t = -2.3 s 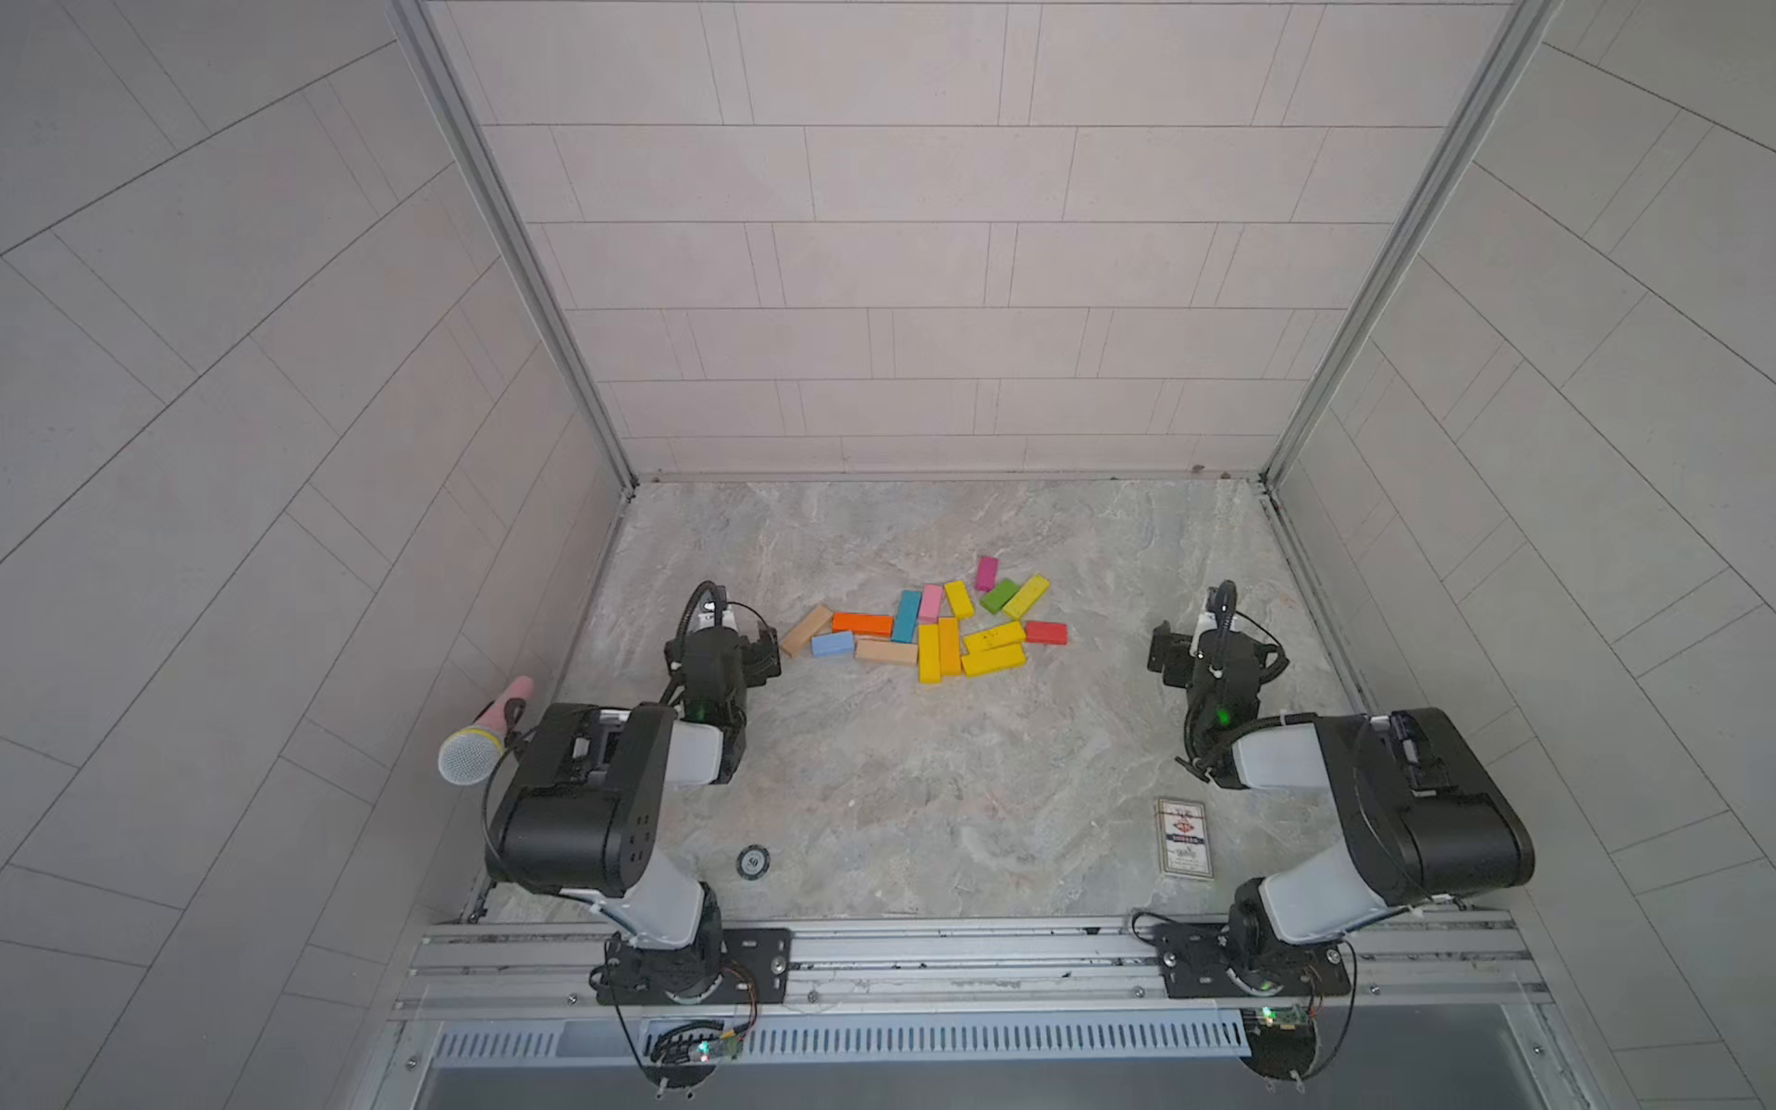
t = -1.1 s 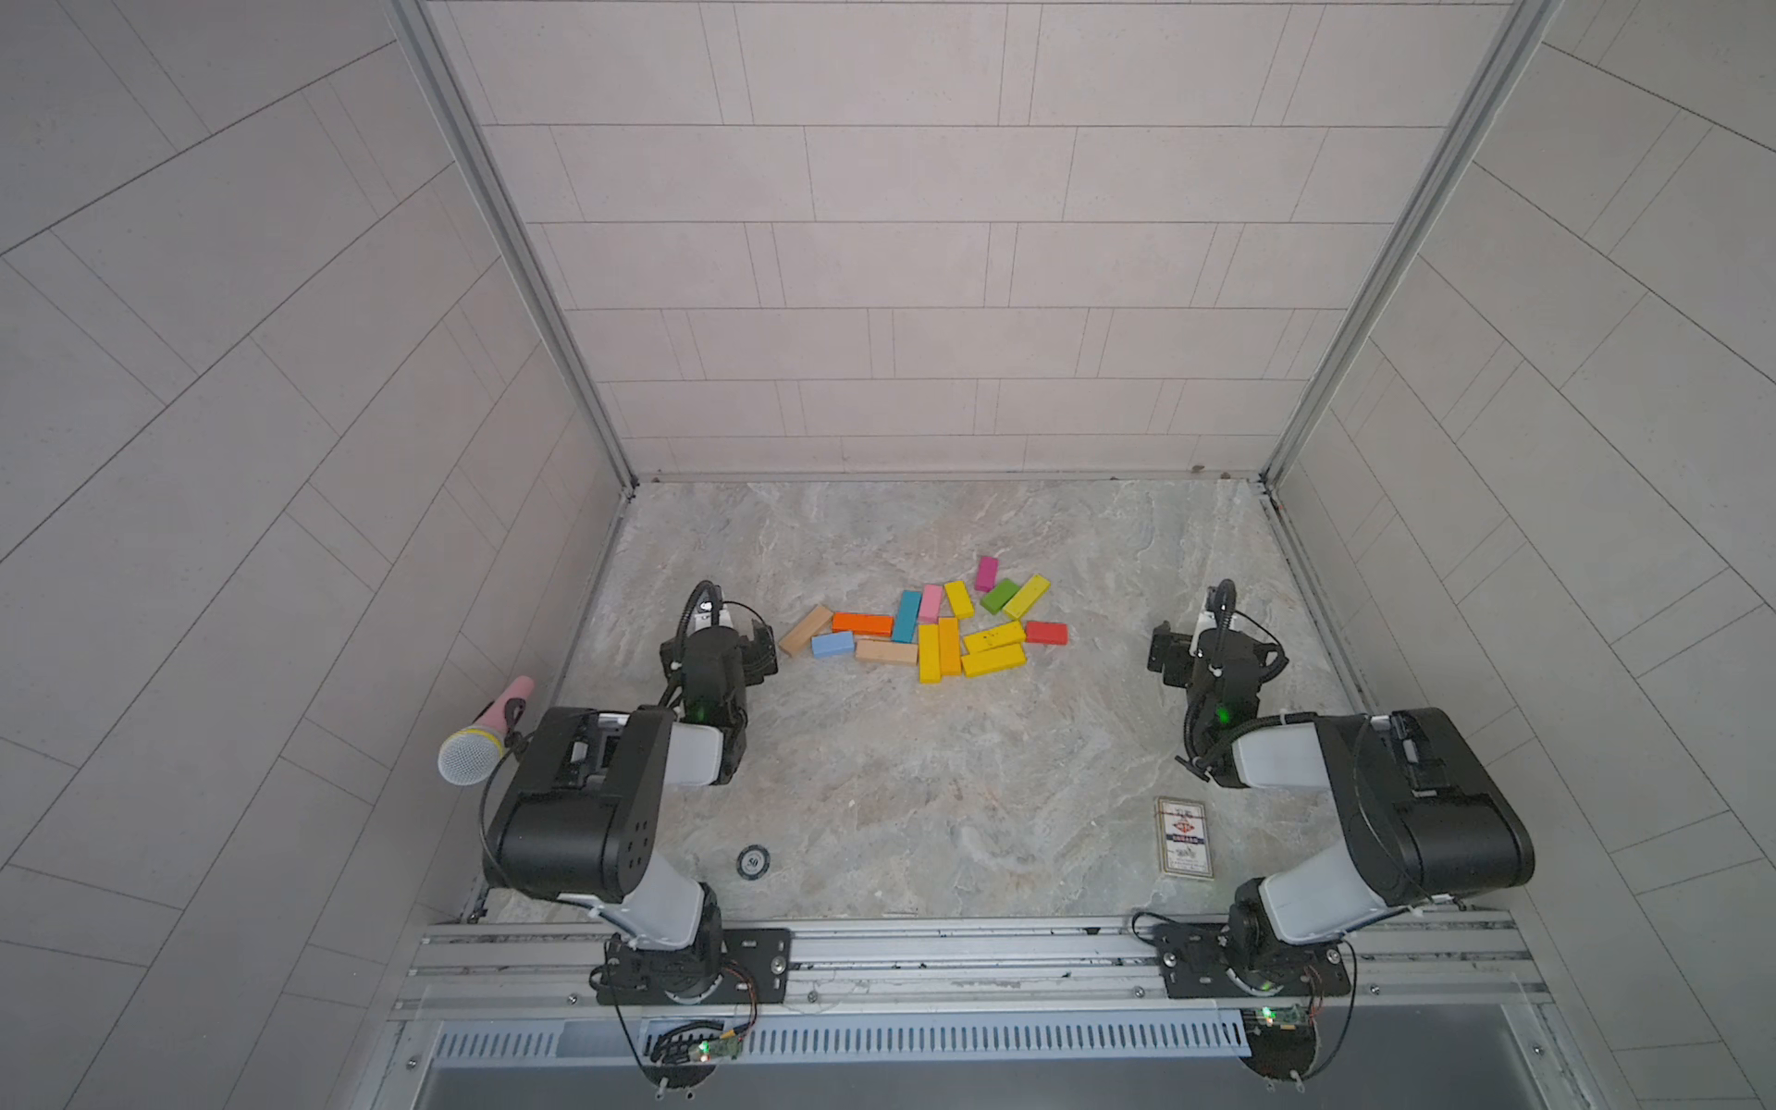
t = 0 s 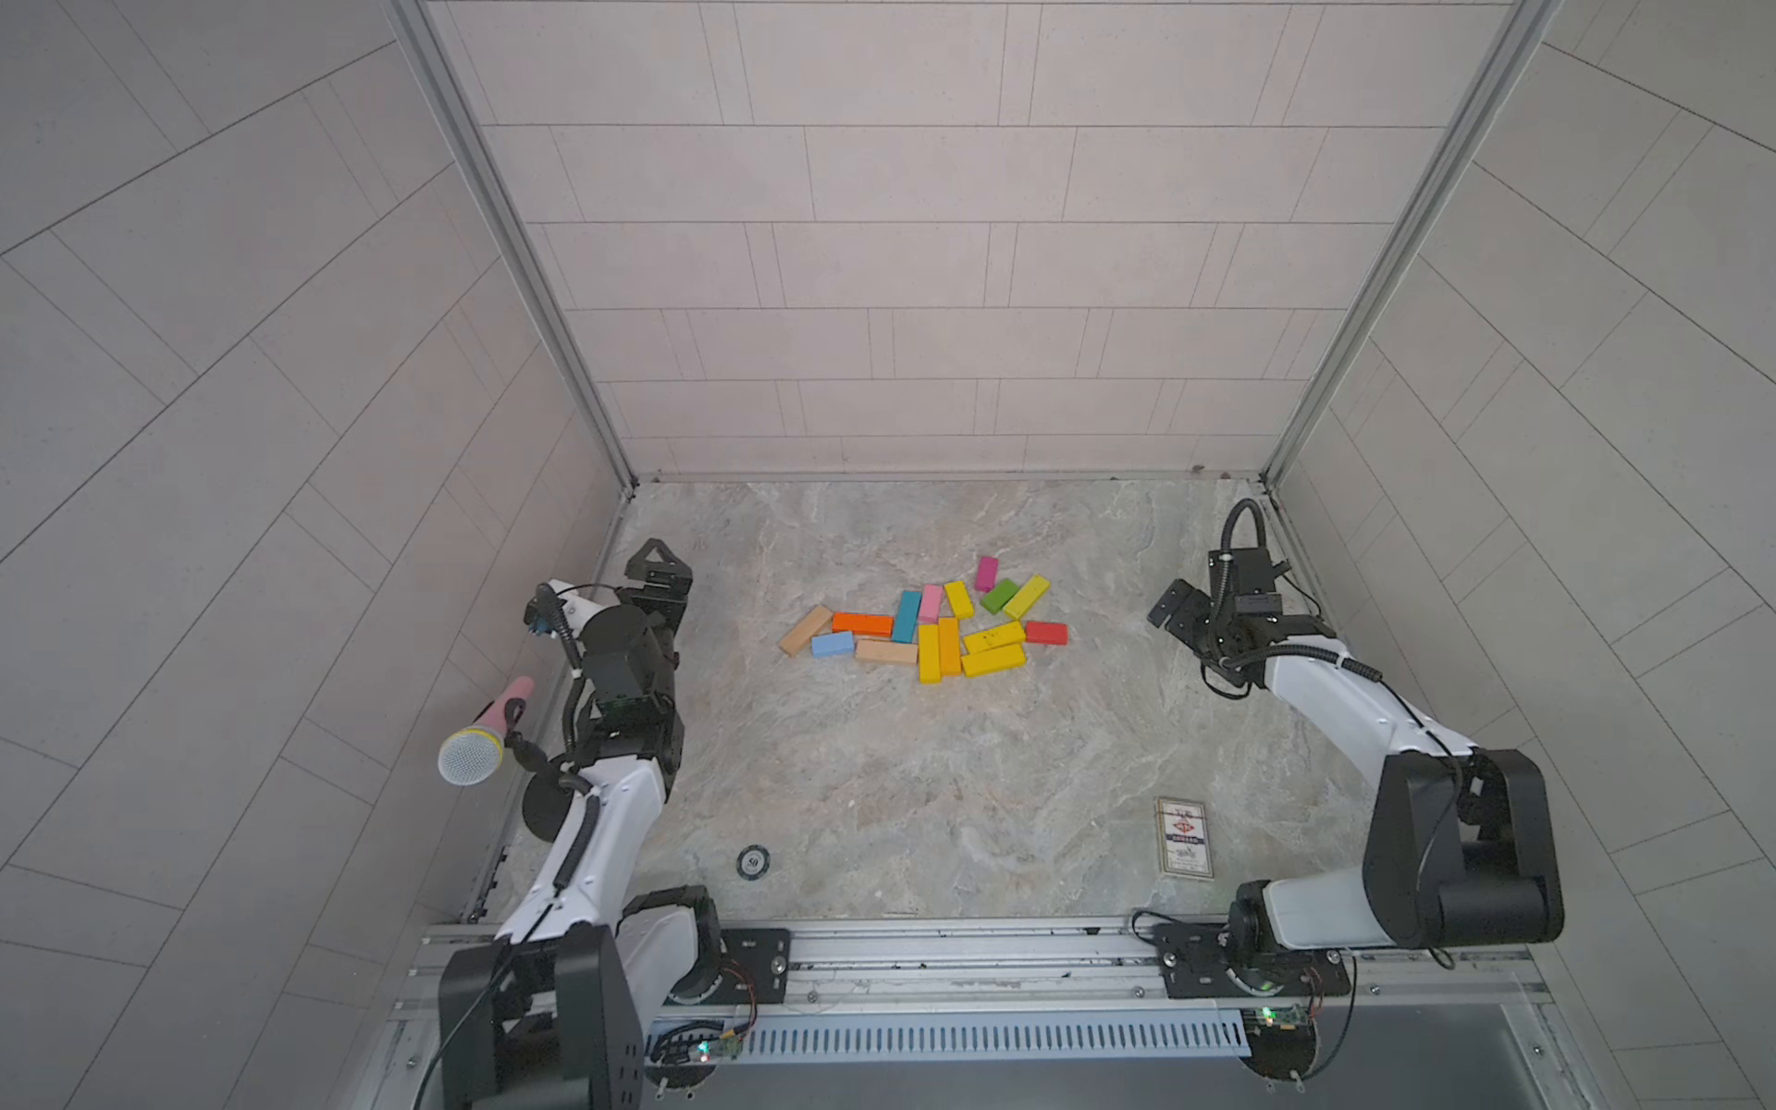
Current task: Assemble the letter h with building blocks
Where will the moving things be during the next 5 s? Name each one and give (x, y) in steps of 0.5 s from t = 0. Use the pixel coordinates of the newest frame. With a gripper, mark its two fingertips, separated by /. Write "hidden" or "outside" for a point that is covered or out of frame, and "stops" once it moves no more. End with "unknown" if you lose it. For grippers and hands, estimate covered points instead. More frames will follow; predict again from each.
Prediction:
tan wooden block: (805, 630) (805, 630) (805, 630) (805, 630) (805, 630) (803, 630) (803, 629) (806, 636) (813, 674) (822, 710) (823, 709)
left gripper: (638, 555)/(674, 561) (698, 582)/(736, 585) (758, 608)/(797, 609) (787, 619)/(824, 622) (794, 617)/(826, 626) (794, 615)/(823, 622) (794, 612)/(821, 617) (795, 620)/(823, 624) (802, 663)/(830, 665) (810, 699)/(839, 702) (809, 699)/(842, 702)
right gripper: (1154, 616)/(1177, 586) (1113, 654)/(1126, 618) (1071, 692)/(1075, 650) (1053, 709)/(1053, 664) stops

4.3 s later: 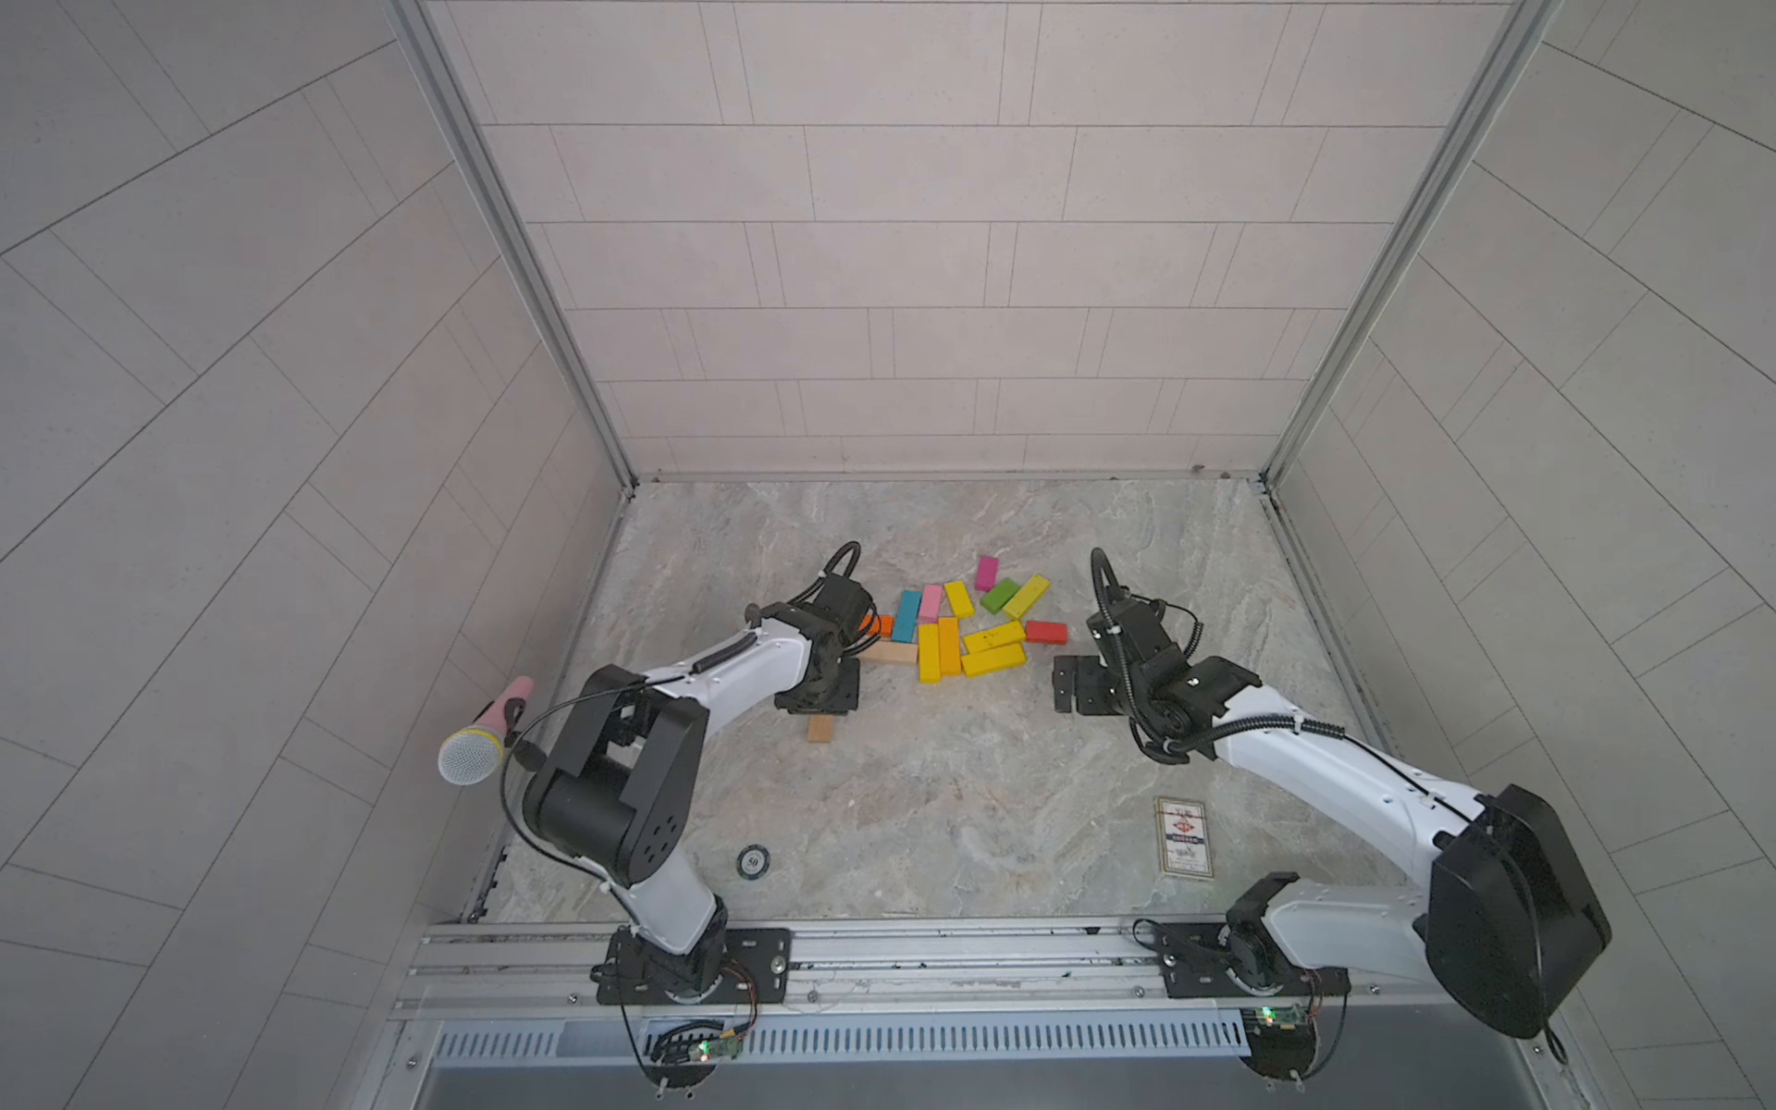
left gripper: (810, 699)/(838, 702) (809, 699)/(841, 702) (808, 699)/(843, 702) (814, 687)/(845, 672) (817, 711)/(838, 672) (790, 719)/(827, 692) (752, 708)/(825, 706) (745, 713)/(820, 714) stops
right gripper: (1057, 708)/(1057, 663) (1057, 708)/(1057, 663) (1057, 708)/(1057, 663) (1041, 703)/(1041, 657) (991, 665)/(992, 623) (950, 601)/(962, 575) (965, 566)/(1001, 572) (973, 575)/(1004, 580) (986, 622)/(1015, 630) (950, 766)/(976, 794) (938, 797)/(967, 824)

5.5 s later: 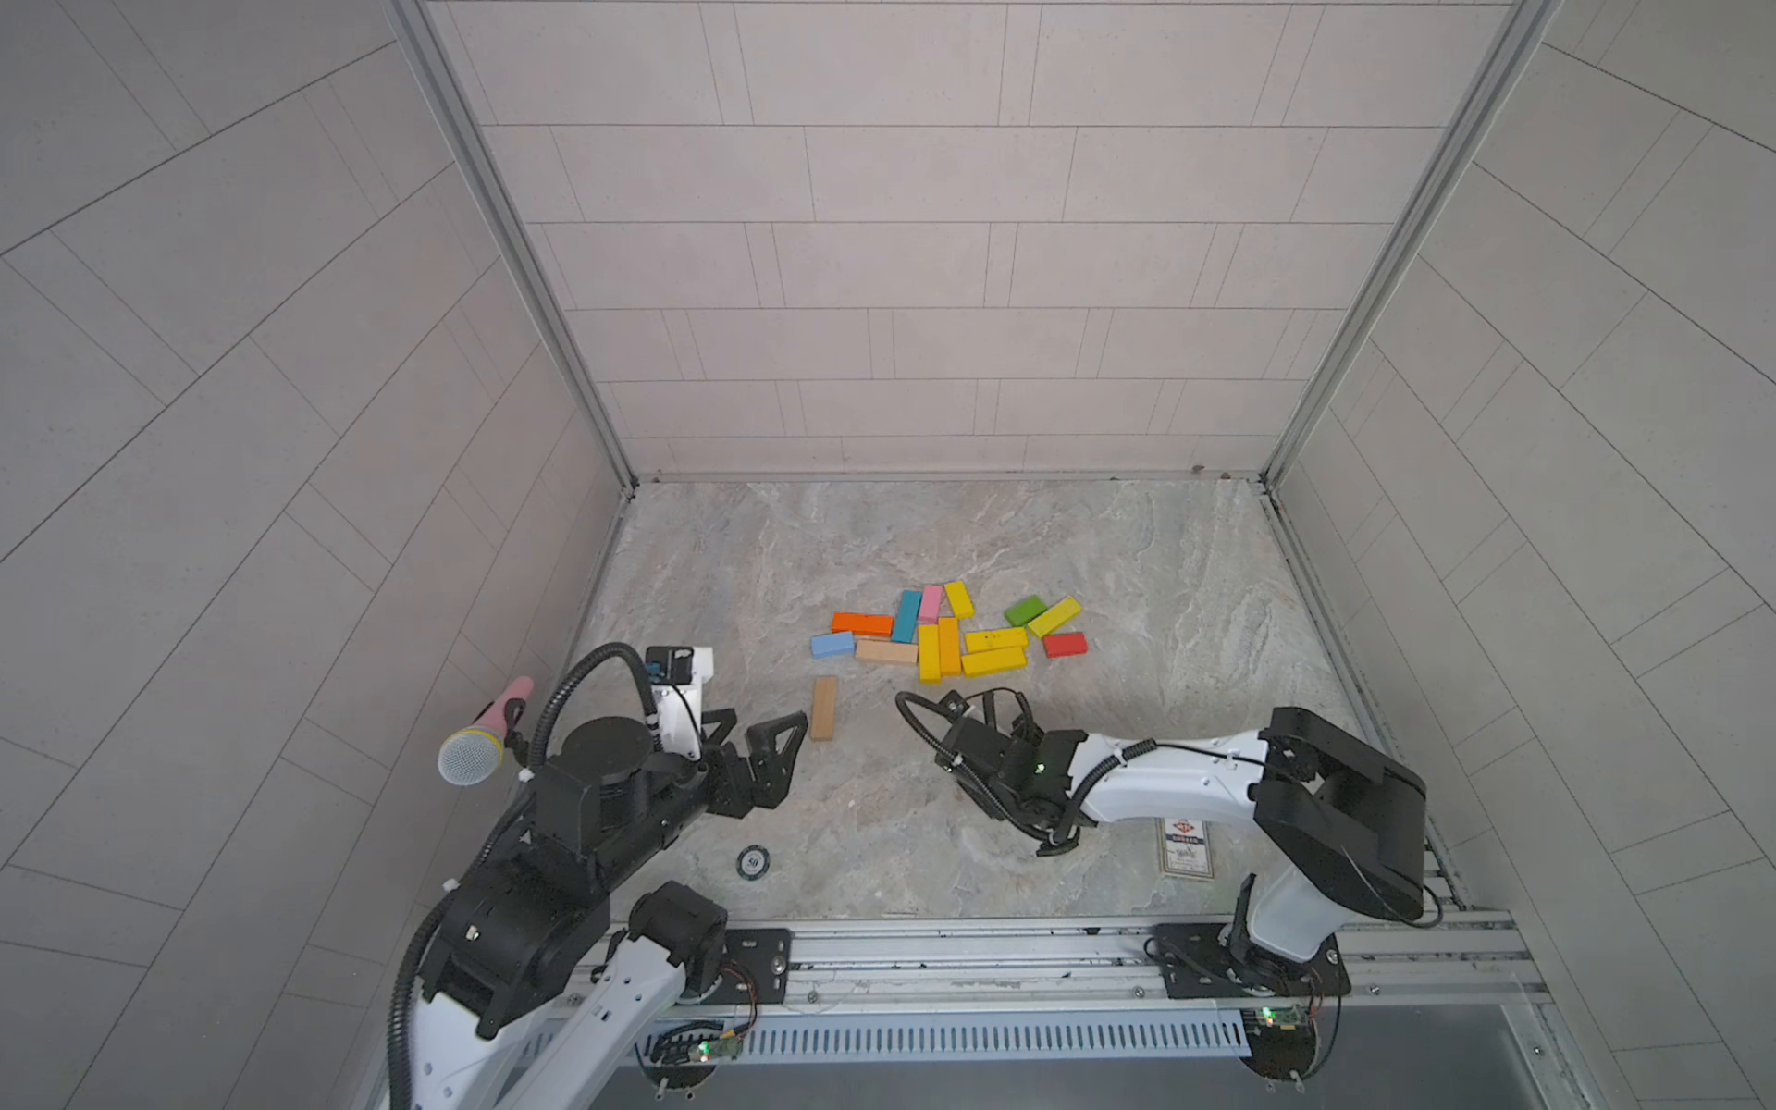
left gripper: (733, 710)/(805, 713) (727, 710)/(799, 716) (721, 713)/(794, 721) (719, 714)/(793, 724) (717, 715)/(791, 726) (715, 716)/(790, 727) (713, 716)/(788, 727) (710, 716)/(785, 724) (707, 716)/(783, 724) (704, 716)/(781, 724) (654, 707)/(738, 714)
right gripper: (966, 788)/(988, 810) (980, 749)/(982, 777) (949, 788)/(949, 816) (954, 777)/(954, 804) (958, 765)/(958, 793) (956, 760)/(956, 788) (968, 744)/(968, 771) (974, 721)/(977, 752) (974, 726)/(978, 755) (974, 731)/(979, 759) (922, 743)/(925, 771)

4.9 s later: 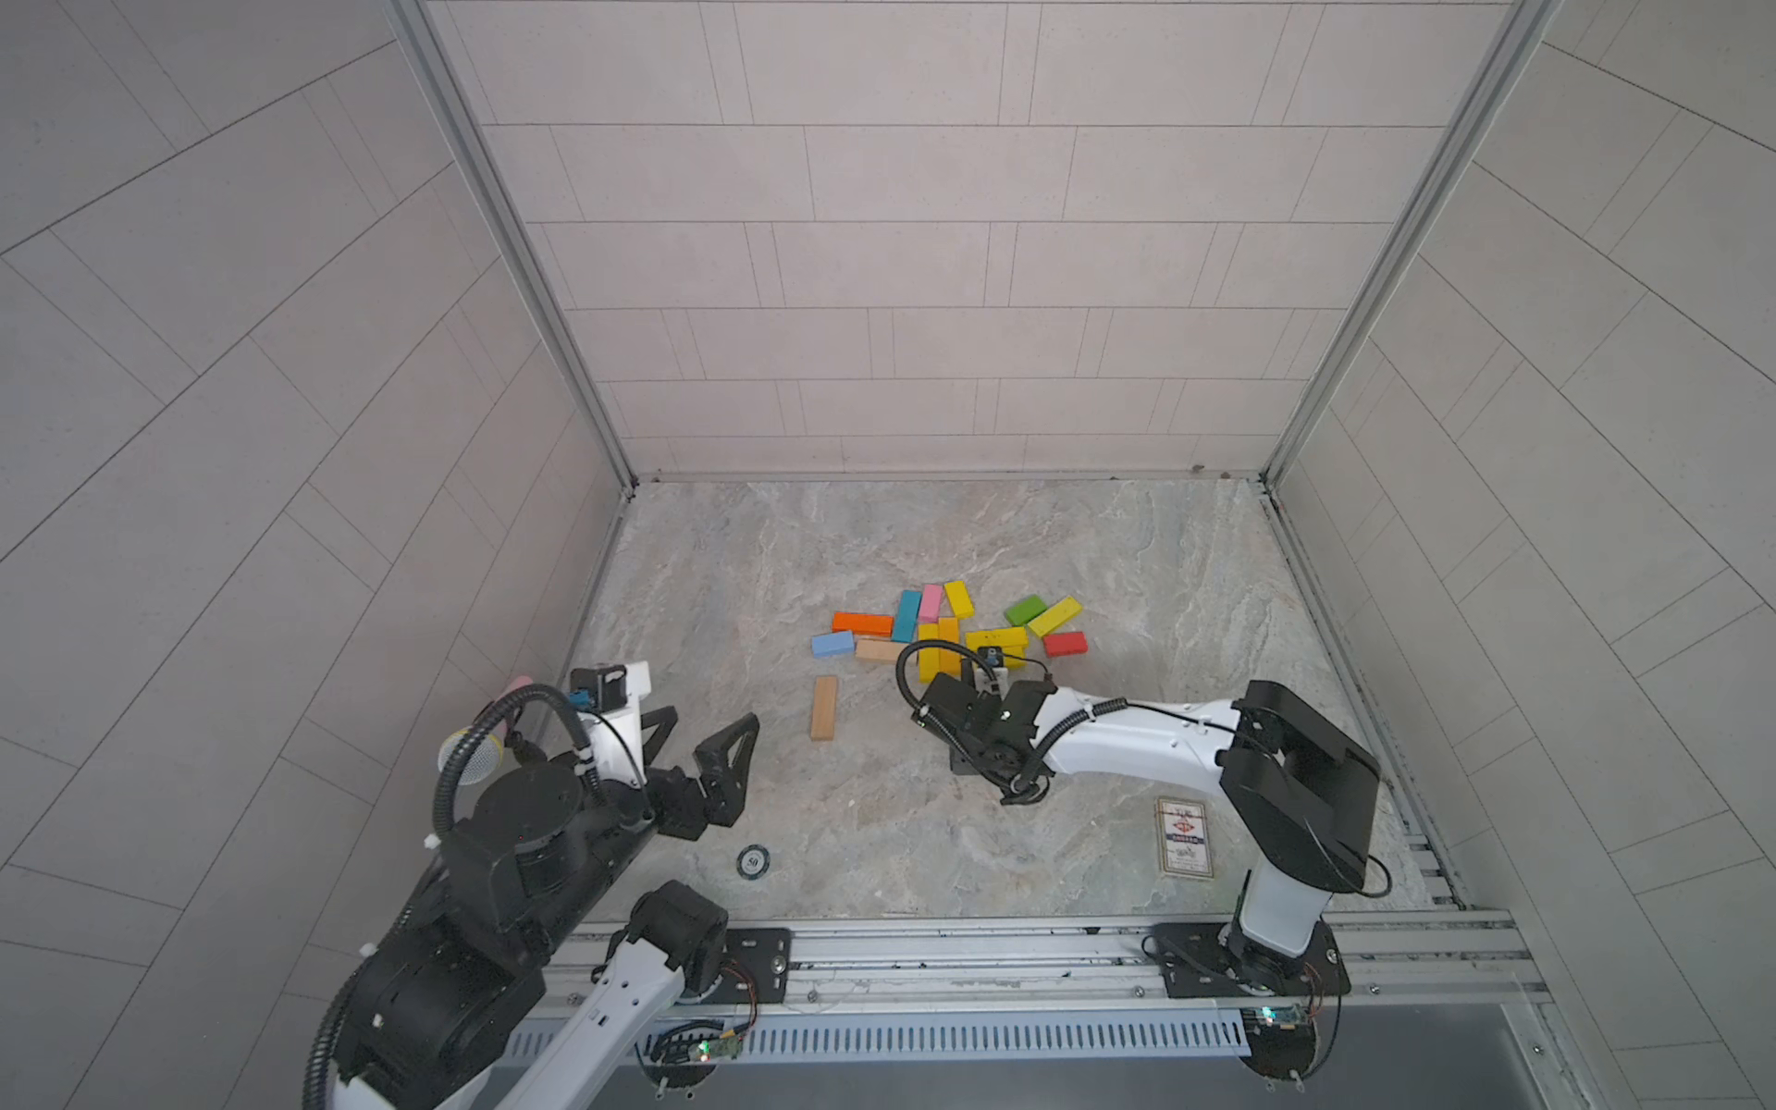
left gripper: (674, 708)/(755, 716) (574, 705)/(672, 705) (559, 714)/(659, 715) (551, 716)/(654, 721) stops
right gripper: (952, 744)/(957, 771) (805, 741)/(796, 769) (763, 740)/(754, 768) (741, 734)/(730, 765) (741, 728)/(730, 758) (741, 723)/(730, 751) (745, 723)/(734, 750) (751, 724)/(740, 752) (786, 718)/(775, 748) (845, 731)/(854, 766) (830, 784)/(849, 814)

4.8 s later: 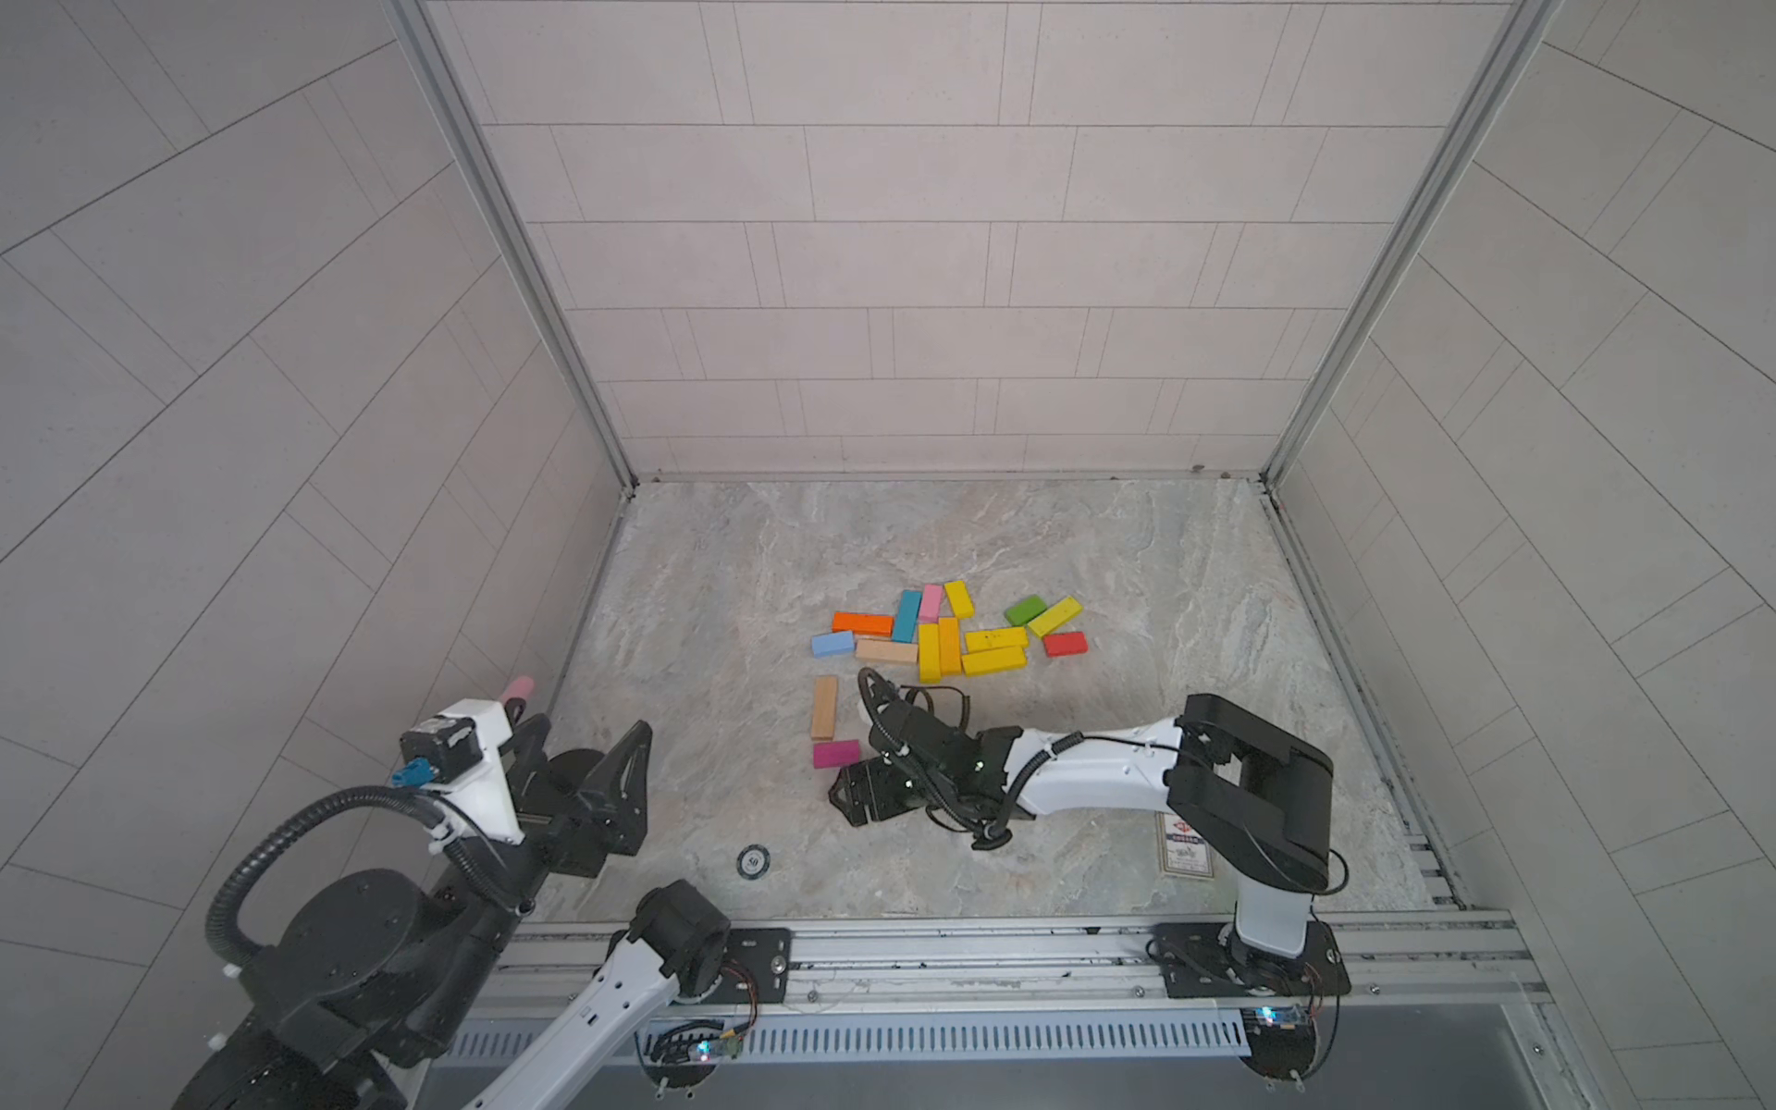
right gripper: (833, 791)/(852, 821) (827, 773)/(844, 804) (818, 764)/(834, 795) (810, 761)/(826, 792) (835, 756)/(845, 789) (837, 793)/(852, 824) (829, 800)/(845, 830) (824, 796)/(841, 827) (821, 791)/(838, 821) stops

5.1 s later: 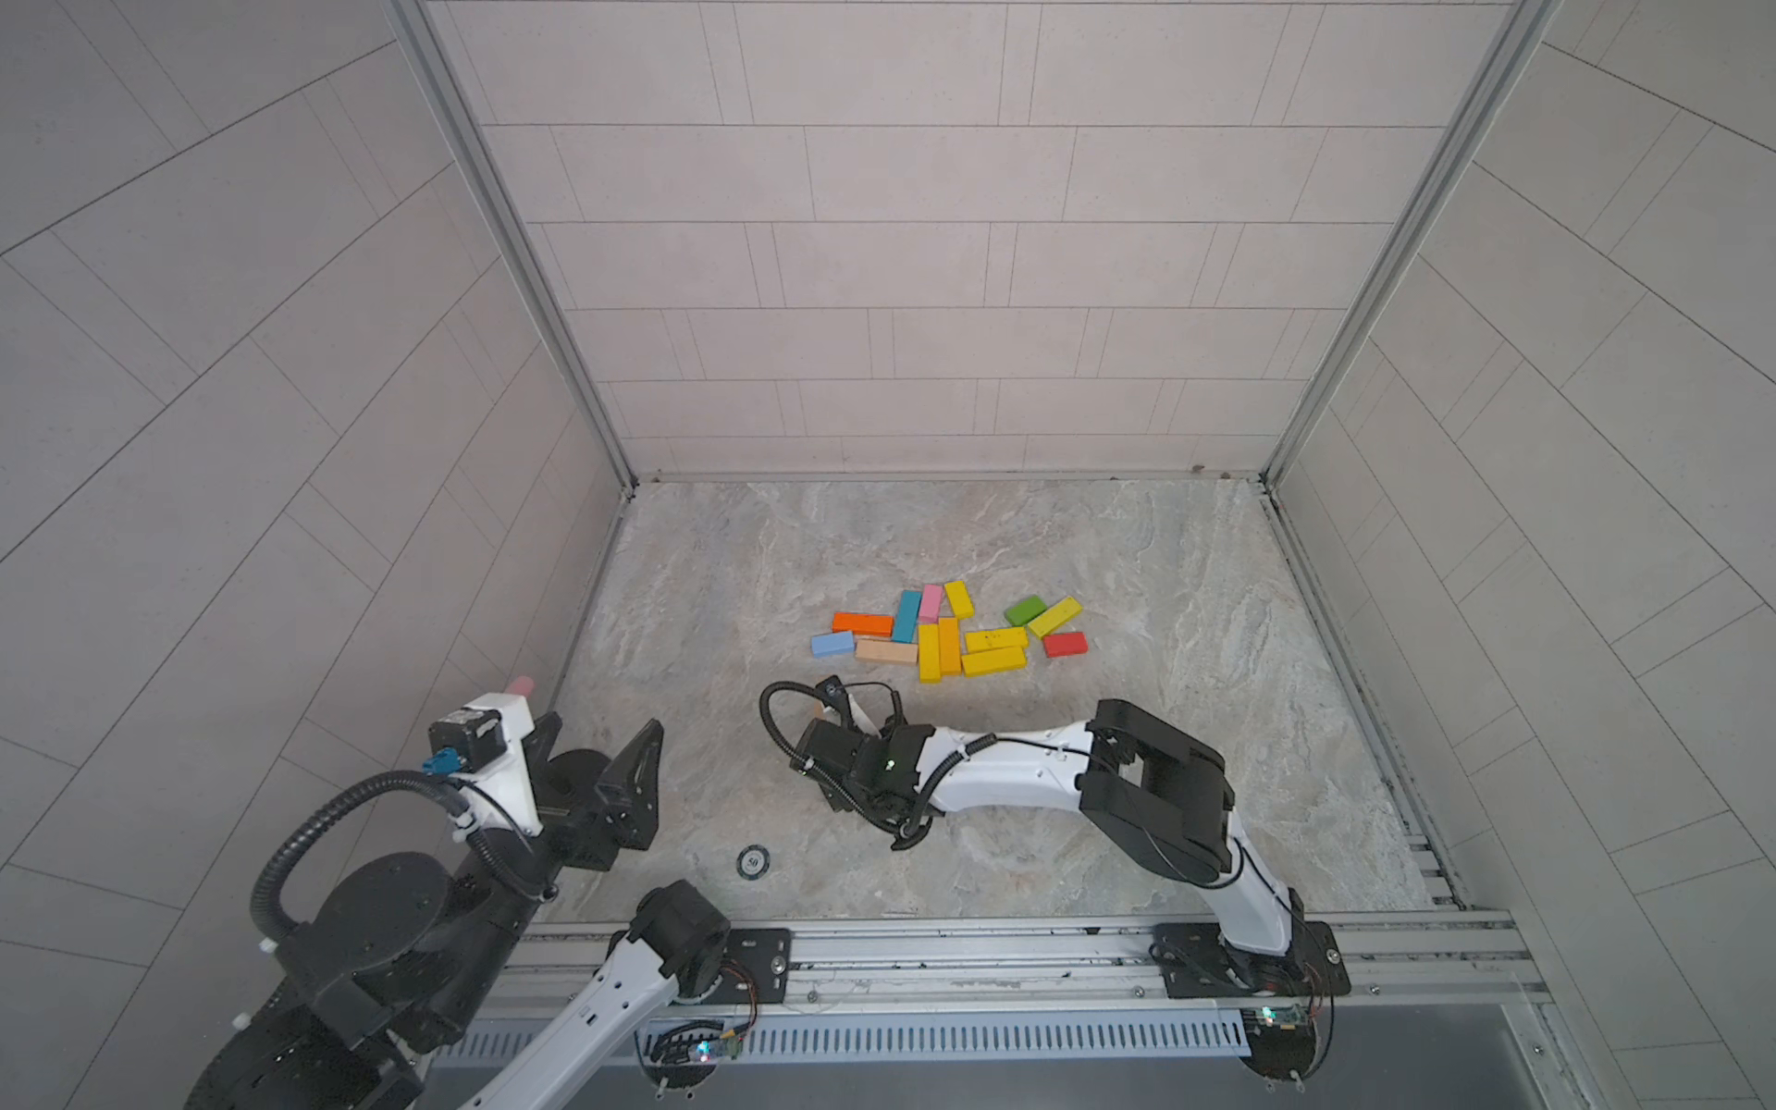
right gripper: (819, 780)/(835, 810) (820, 717)/(834, 750) (820, 657)/(831, 693) (791, 652)/(802, 688) (789, 643)/(798, 678) (792, 641)/(801, 672) (803, 640)/(811, 667) (841, 687)/(849, 713) (859, 727)/(867, 754) (853, 741)/(861, 767) (846, 755)/(855, 780)

